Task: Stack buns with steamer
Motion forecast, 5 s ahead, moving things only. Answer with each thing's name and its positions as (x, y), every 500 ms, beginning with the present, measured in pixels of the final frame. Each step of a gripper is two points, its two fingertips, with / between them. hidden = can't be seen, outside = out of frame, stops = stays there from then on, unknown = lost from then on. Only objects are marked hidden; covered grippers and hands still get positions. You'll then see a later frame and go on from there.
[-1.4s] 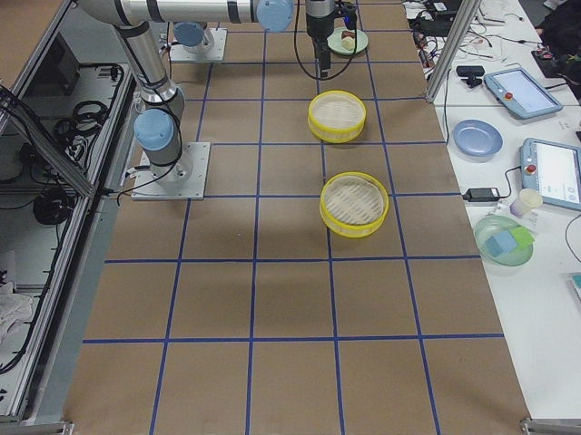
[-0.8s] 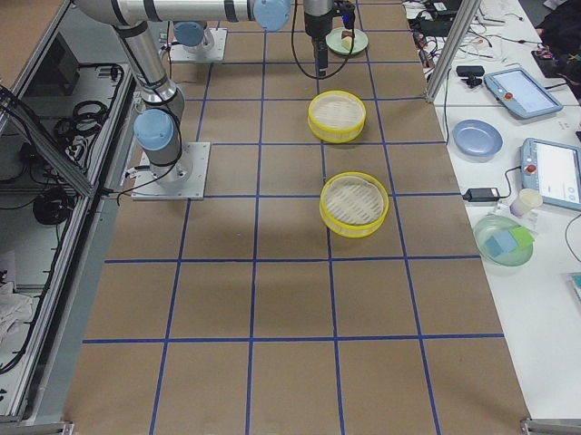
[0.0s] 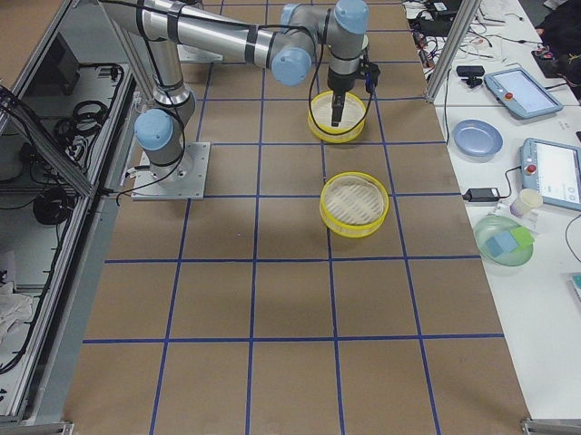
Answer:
yellow steamer tray with cloth liner: (354, 204) (354, 204) (354, 204) (354, 204) (354, 204) (355, 203) (356, 197) (359, 187) (358, 174) (357, 166) (355, 161)
pale cream bun: hidden hidden hidden (348, 43) (348, 43) (350, 42) (360, 41) (360, 54) (353, 79) hidden hidden
robot's left gripper: outside (348, 4)/(341, 15) (352, 23)/(341, 32) (354, 34)/(342, 42) (353, 40)/(344, 47) (353, 40)/(351, 42) (363, 39)/(363, 40) (360, 60)/(361, 60) (353, 82)/(353, 83) (343, 93)/(347, 95) (338, 90)/(347, 94)
robot's right gripper: (337, 105)/(335, 125) (363, 169)/(363, 193) (364, 206)/(367, 230) (359, 218)/(362, 237) (357, 226)/(359, 236) (358, 229)/(358, 232) (362, 223)/(362, 225) (366, 207)/(367, 210) (364, 197)/(364, 199) (360, 189)/(360, 191) (359, 186)/(359, 188)

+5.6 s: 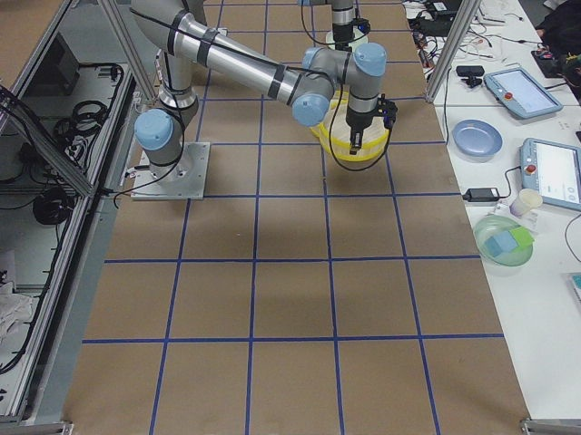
yellow steamer tray with cloth liner: (353, 128) (348, 105) (343, 91) (340, 96) (339, 101) stops
brown bun: hidden hidden hidden hidden hidden hidden hidden hidden hidden (356, 42) (344, 65)
robot's left gripper: (341, 70)/(348, 77) (350, 31)/(352, 41) (349, 20)/(345, 31) (349, 22)/(341, 32) (350, 32)/(341, 41) (349, 35)/(341, 42) (348, 36)/(343, 42) (349, 36)/(348, 37) (357, 32)/(357, 33) (356, 46)/(357, 47) (344, 70)/(345, 70)
robot's right gripper: (354, 155)/(354, 157) (344, 114)/(344, 115) (338, 111)/(338, 113) (339, 114)/(340, 116) (340, 118)/(340, 120) (340, 121)/(340, 122) (337, 122)/(337, 124) (339, 114)/(340, 124) (338, 77)/(338, 95) (316, 55)/(316, 72) (305, 58)/(305, 74)

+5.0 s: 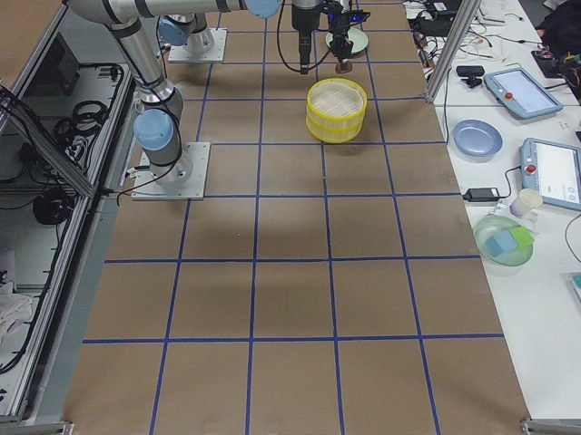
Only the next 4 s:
brown bun: (343, 67) (346, 88) (349, 109) stops
robot's left gripper: (343, 72)/(344, 72) (336, 79)/(344, 80) (334, 73)/(346, 75) (342, 42)/(347, 48) outside/(339, 8) outside stops
robot's right gripper: (304, 59)/(303, 75) (308, 56)/(307, 72) (314, 52)/(313, 70) stops

